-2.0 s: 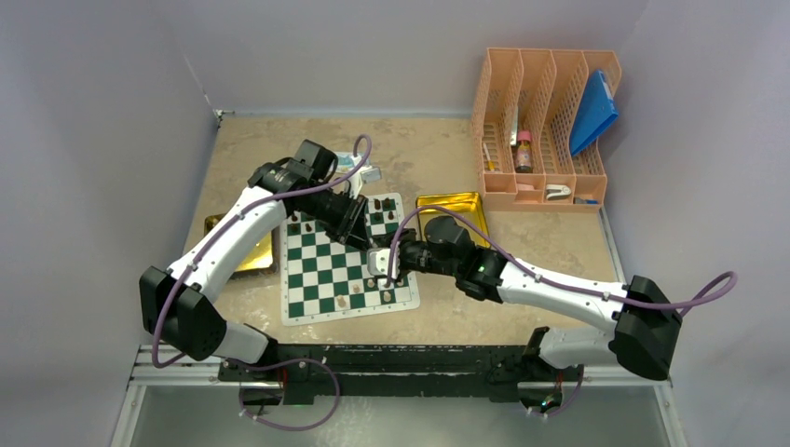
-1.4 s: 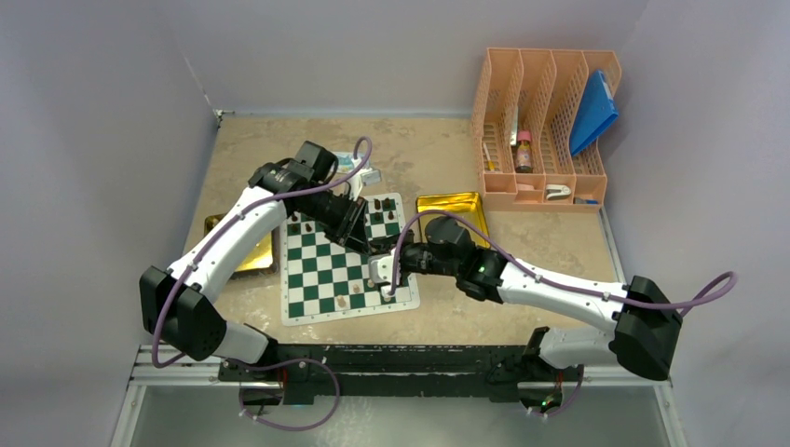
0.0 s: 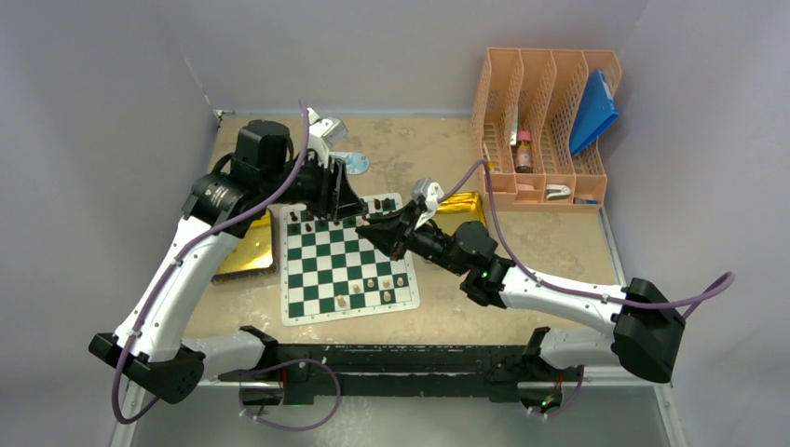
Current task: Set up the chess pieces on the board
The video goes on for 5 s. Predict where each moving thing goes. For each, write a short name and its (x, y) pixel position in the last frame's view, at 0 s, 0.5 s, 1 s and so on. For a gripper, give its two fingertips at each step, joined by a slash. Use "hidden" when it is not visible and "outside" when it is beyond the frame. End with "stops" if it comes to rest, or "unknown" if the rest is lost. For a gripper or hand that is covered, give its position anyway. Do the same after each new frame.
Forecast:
light wooden pawn: (362, 221) (360, 220) (362, 219) (358, 214) (335, 229) (336, 264) (337, 275) (338, 283) stops
robot's left gripper: (359, 203)/(368, 208) (359, 209)/(366, 213) (363, 212)/(365, 213) (356, 209)/(358, 209) (335, 227)/(337, 227) (336, 260)/(338, 259) (336, 272)/(338, 272) (338, 277)/(340, 277) (339, 282)/(341, 281) stops
robot's right gripper: (357, 225)/(360, 222) (358, 220)/(361, 217) (358, 219)/(360, 216) (360, 232)/(382, 207) (404, 228)/(429, 204) (415, 232)/(441, 208) stops

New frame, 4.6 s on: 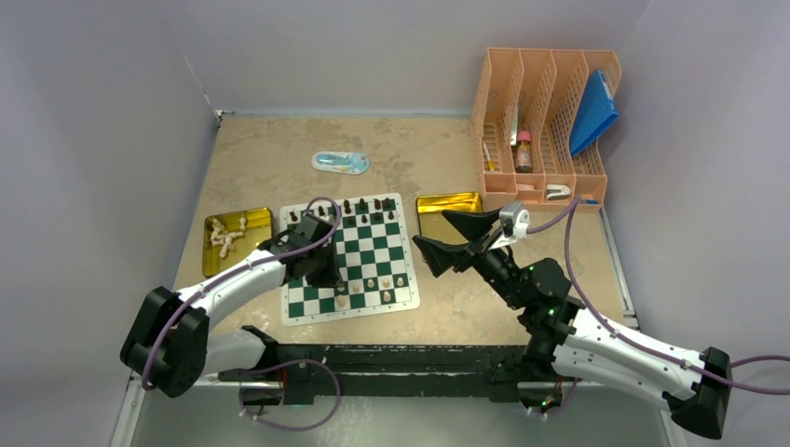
robot's left gripper: (338, 284)/(343, 283) (340, 276)/(347, 275) (336, 239)/(348, 238) (266, 208)/(278, 203) (239, 214)/(247, 210) (234, 219)/(243, 216) (238, 225)/(246, 221) (240, 224)/(246, 222) (241, 224)/(246, 222) (244, 226)/(248, 224) (238, 218)/(242, 217)
robot's right gripper: (415, 234)/(441, 210) (411, 237)/(438, 213) (398, 246)/(424, 220) (398, 238)/(426, 216) (408, 231)/(437, 212) (423, 223)/(452, 205) (431, 220)/(462, 205) stops

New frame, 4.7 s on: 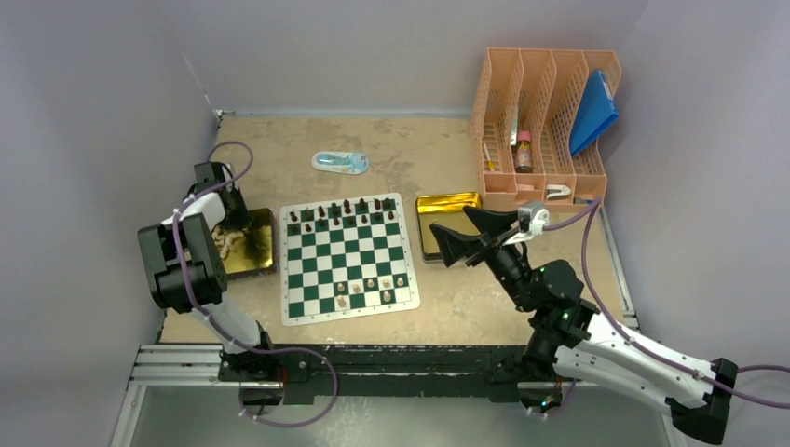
light wooden chess piece: (246, 228) hidden hidden (326, 208) (362, 239) (368, 258) (366, 262) (362, 254) (362, 240) (359, 235) (331, 251)
robot's left gripper: (244, 226)/(248, 225) (240, 218)/(244, 217) (258, 191)/(262, 190) (320, 204)/(323, 204) (361, 246)/(363, 246) (365, 259)/(367, 260) (364, 263)/(367, 263) (356, 231)/(364, 236) (358, 230)/(365, 235) (353, 227)/(357, 228) (329, 251)/(333, 250)
robot's right gripper: (432, 223)/(462, 206) (429, 220)/(460, 202) (409, 235)/(437, 209) (393, 262)/(405, 232) (372, 267)/(376, 240) (364, 266)/(365, 251) (362, 268)/(362, 261) (354, 251)/(357, 244) (356, 239)/(359, 233) (354, 250)/(367, 225) (386, 262)/(408, 222)

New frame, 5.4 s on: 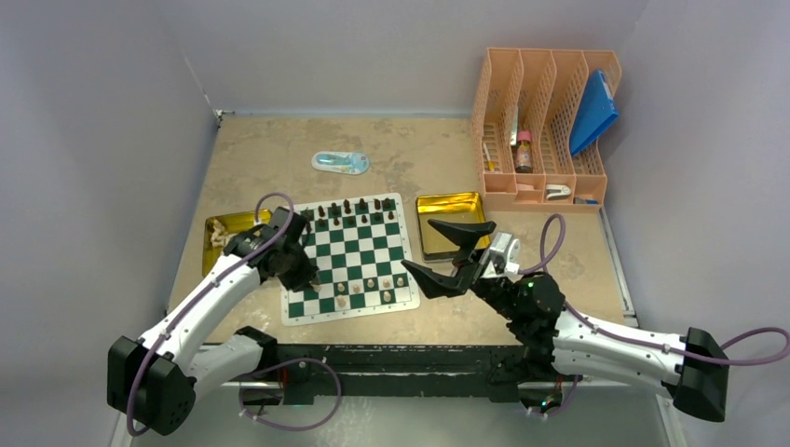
light wooden chess piece: (315, 286) (309, 293) (302, 300) (296, 306) stops
robot's left gripper: (314, 284)/(318, 281) (296, 298)/(300, 295) (293, 303)/(297, 299) (292, 303)/(296, 300) (292, 305)/(295, 301) (290, 307)/(297, 301) (291, 303)/(298, 296) (282, 276)/(289, 267) (241, 236)/(247, 227) (226, 229)/(229, 222) (237, 239)/(240, 232)

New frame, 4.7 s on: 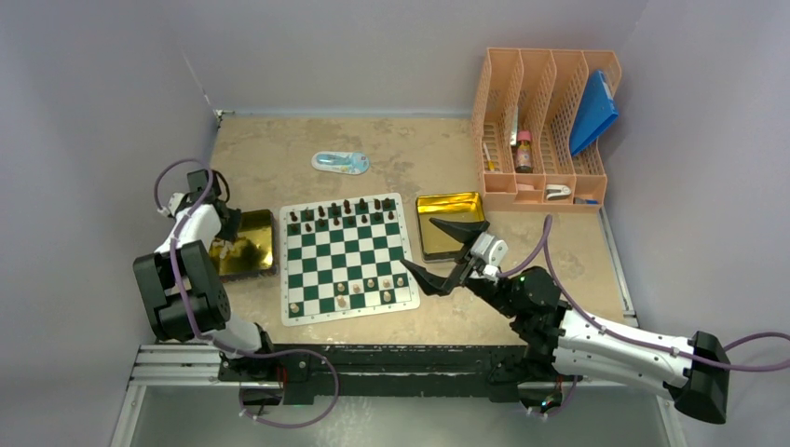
tall light wooden chess piece: (226, 243) (226, 243) (226, 243) (229, 239) (232, 235) (244, 212) (274, 168) (341, 183) (365, 213) (367, 222) (365, 225)
robot's left gripper: (233, 234)/(236, 228) (237, 239)/(240, 231) (239, 238)/(242, 230) (240, 236)/(241, 233) (236, 223)/(238, 220) (242, 209)/(244, 205) (283, 182)/(286, 180) (344, 197)/(346, 200) (364, 224)/(365, 229) (365, 229)/(366, 234) (364, 231)/(365, 235)
robot's right gripper: (401, 258)/(428, 220) (401, 256)/(428, 217) (405, 254)/(433, 215) (411, 253)/(440, 214) (410, 251)/(439, 214) (412, 245)/(441, 212) (396, 223)/(426, 198) (383, 180)/(407, 162) (371, 194)/(380, 185) (368, 206)/(375, 200) (369, 211)/(372, 209)

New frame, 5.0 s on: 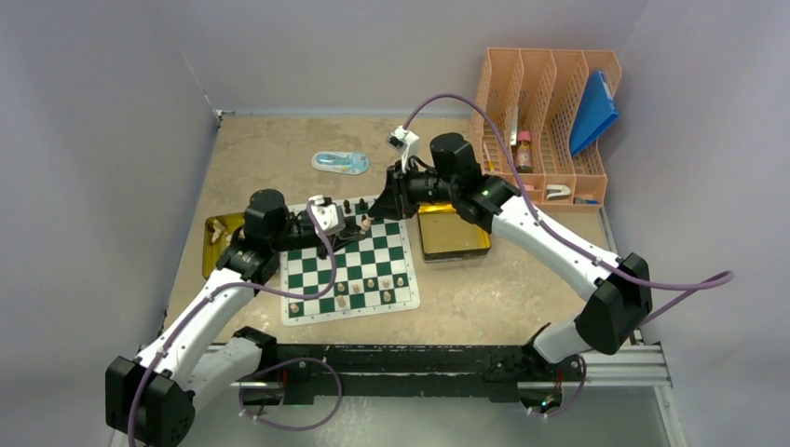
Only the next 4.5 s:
tall light wooden chess piece: (365, 225) (368, 219) (342, 195) (320, 175) (316, 174) stops
robot's left gripper: (364, 230)/(365, 235) (357, 225)/(359, 229) (330, 205)/(334, 206) (323, 178)/(326, 179) (319, 177)/(322, 178) stops
robot's right gripper: (369, 211)/(372, 209) (378, 207)/(380, 205) (375, 239)/(376, 235) (355, 285)/(356, 281) (361, 293)/(363, 289) (369, 300)/(372, 297) stops

